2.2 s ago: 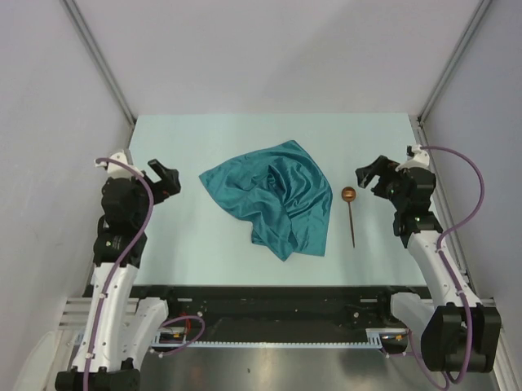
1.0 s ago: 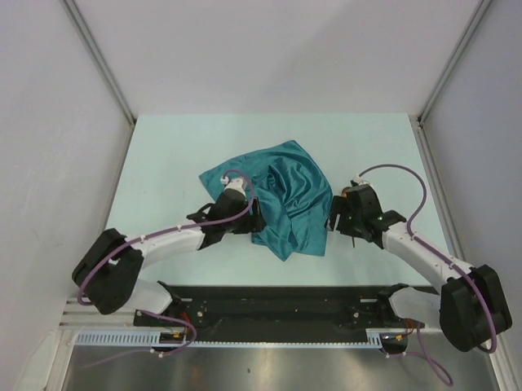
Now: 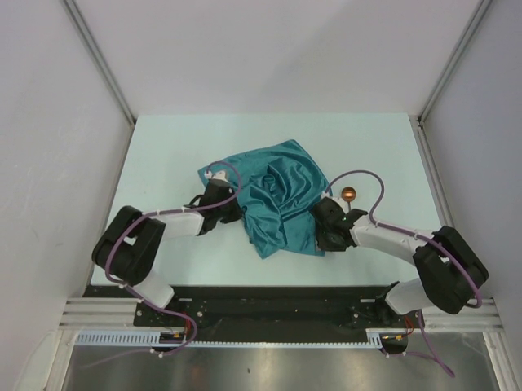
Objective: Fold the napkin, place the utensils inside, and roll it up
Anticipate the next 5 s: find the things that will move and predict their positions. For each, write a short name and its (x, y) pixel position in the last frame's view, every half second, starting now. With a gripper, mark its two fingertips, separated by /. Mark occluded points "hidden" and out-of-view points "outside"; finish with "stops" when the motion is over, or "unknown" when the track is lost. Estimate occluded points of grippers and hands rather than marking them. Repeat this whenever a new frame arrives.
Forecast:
teal cloth napkin: (274, 194) (268, 197) (266, 198) (266, 198) (266, 198) (268, 205) (270, 211) (271, 212) (269, 213) (266, 215) (261, 219)
robot's left gripper: (243, 212)/(243, 212) (211, 193)/(211, 193) (185, 201)/(206, 194) (178, 231)/(198, 221) (178, 235)/(198, 224) (183, 236)/(202, 226) (184, 245)/(201, 237) (198, 249)/(200, 248) (196, 257)/(196, 257) (192, 265)/(196, 260) (194, 221)/(214, 205)
robot's right gripper: (319, 249)/(330, 249) (320, 247)/(328, 247) (318, 249)/(327, 249) (317, 252)/(326, 253) (322, 253)/(322, 253) (337, 267)/(337, 267) (334, 262)/(351, 265) (320, 176)/(338, 181) (313, 165)/(327, 167) (309, 167)/(310, 168) (272, 179)/(280, 177)

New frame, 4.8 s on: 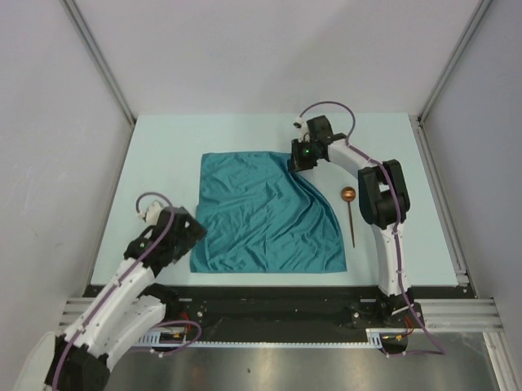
teal cloth napkin: (263, 216) (258, 222) (258, 222) (258, 222) (260, 219) (265, 215) (270, 210) stops
robot's left gripper: (185, 248)/(203, 230) (219, 186)/(239, 175) (221, 190)/(240, 178) (218, 190)/(236, 177) (217, 189)/(235, 177) (217, 189)/(235, 177) (216, 188)/(235, 177) (213, 174)/(233, 163) (193, 164)/(215, 154) (181, 167)/(203, 156) (181, 170)/(203, 159)
robot's right gripper: (289, 171)/(292, 171) (274, 178)/(288, 175) (276, 183)/(287, 182) (275, 186)/(276, 186) (295, 168)/(295, 168) (323, 158)/(323, 158) (335, 161)/(335, 161) (340, 150)/(349, 156) (334, 142)/(341, 148) (327, 144)/(335, 149) (331, 150)/(333, 151)

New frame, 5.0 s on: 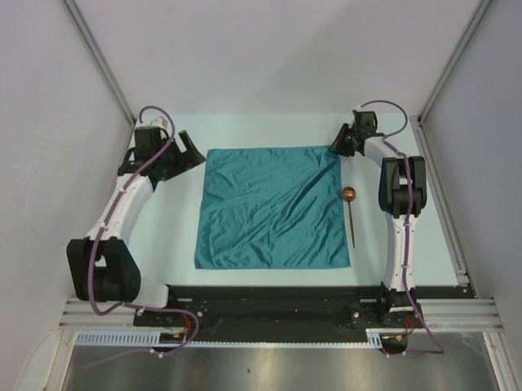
teal cloth napkin: (272, 209) (277, 204) (274, 206) (266, 211) (256, 219) stops
robot's left gripper: (181, 170)/(203, 159) (182, 169)/(204, 158) (178, 167)/(199, 156) (175, 162)/(197, 152) (176, 163)/(199, 153) (176, 163)/(199, 153) (177, 163)/(200, 153) (177, 163)/(199, 153) (179, 167)/(200, 158) (207, 174)/(227, 165) (220, 141)/(228, 137)
robot's right gripper: (330, 150)/(333, 152) (336, 145)/(336, 145) (309, 160)/(309, 160) (276, 189)/(276, 189) (243, 221)/(243, 221) (225, 233)/(225, 233) (211, 239)/(211, 239) (203, 253)/(216, 245) (226, 228)/(239, 222) (292, 216)/(307, 216) (310, 222)/(325, 224)

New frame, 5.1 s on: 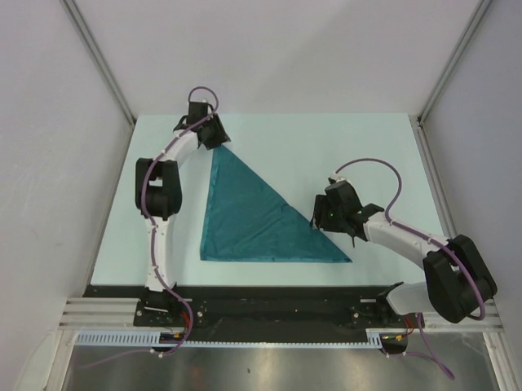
robot's left gripper: (220, 144)/(229, 140) (218, 148)/(226, 143) (223, 147)/(223, 147) (215, 149)/(215, 149) (214, 147)/(215, 146) (196, 163)/(208, 158) (203, 230)/(213, 226) (203, 244)/(210, 241) (201, 250)/(208, 246) (204, 255)/(208, 253) (204, 254)/(205, 254)
robot's right gripper: (311, 224)/(326, 225) (312, 228)/(326, 230) (318, 238)/(333, 241) (323, 248)/(338, 253) (321, 245)/(337, 248) (312, 231)/(328, 233) (313, 207)/(327, 210) (312, 211)/(327, 214) (312, 211)/(326, 214) (312, 215)/(327, 219) (311, 216)/(325, 219)

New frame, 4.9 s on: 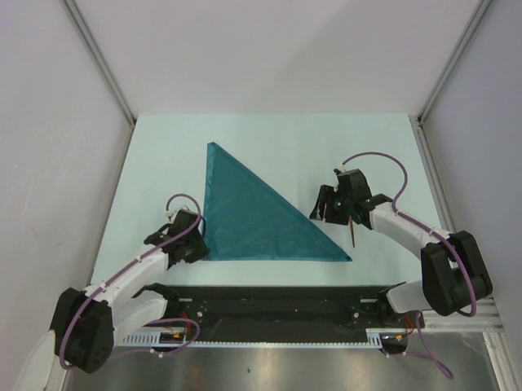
copper spoon: (351, 213) (351, 213) (351, 213) (351, 213) (351, 213) (351, 213) (351, 213) (350, 213) (319, 209) (277, 204) (264, 204)
robot's left gripper: (204, 254)/(206, 253) (202, 255)/(202, 255) (199, 256)/(199, 256) (198, 258)/(198, 258) (197, 261)/(199, 259) (185, 244)/(208, 229) (150, 175)/(175, 162) (148, 176)/(173, 164) (143, 178)/(168, 166) stops
robot's right gripper: (311, 217)/(325, 219) (309, 218)/(324, 221) (307, 220)/(322, 222) (307, 220)/(322, 222) (310, 220)/(325, 223) (348, 216)/(363, 220) (350, 216)/(360, 218) (349, 214)/(355, 214) (336, 210)/(336, 210) (269, 193)/(269, 193) (262, 206)/(262, 206)

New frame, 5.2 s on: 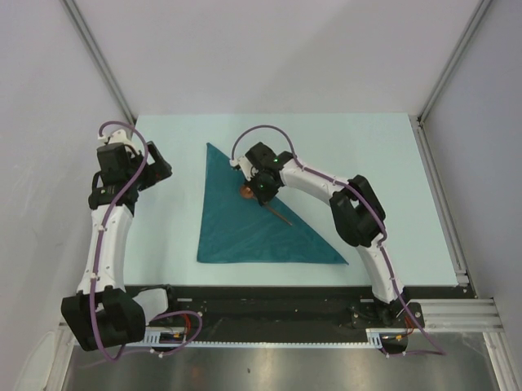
teal cloth napkin: (251, 222) (251, 222) (251, 222) (251, 222) (251, 222) (251, 222) (251, 222) (251, 222) (249, 220) (244, 217) (240, 214)
robot's left gripper: (143, 179)/(168, 167) (143, 179)/(168, 167) (143, 179)/(168, 167) (147, 179)/(172, 167) (150, 180)/(174, 169) (153, 180)/(176, 169) stops
robot's right gripper: (262, 204)/(262, 204) (264, 206)/(264, 206) (256, 210)/(266, 202) (322, 238)/(340, 239) (339, 247)/(350, 250) (337, 255)/(349, 258) (340, 260)/(348, 262) (344, 260)/(345, 260) (326, 248)/(326, 248) (272, 211)/(272, 211) (251, 189)/(251, 189)

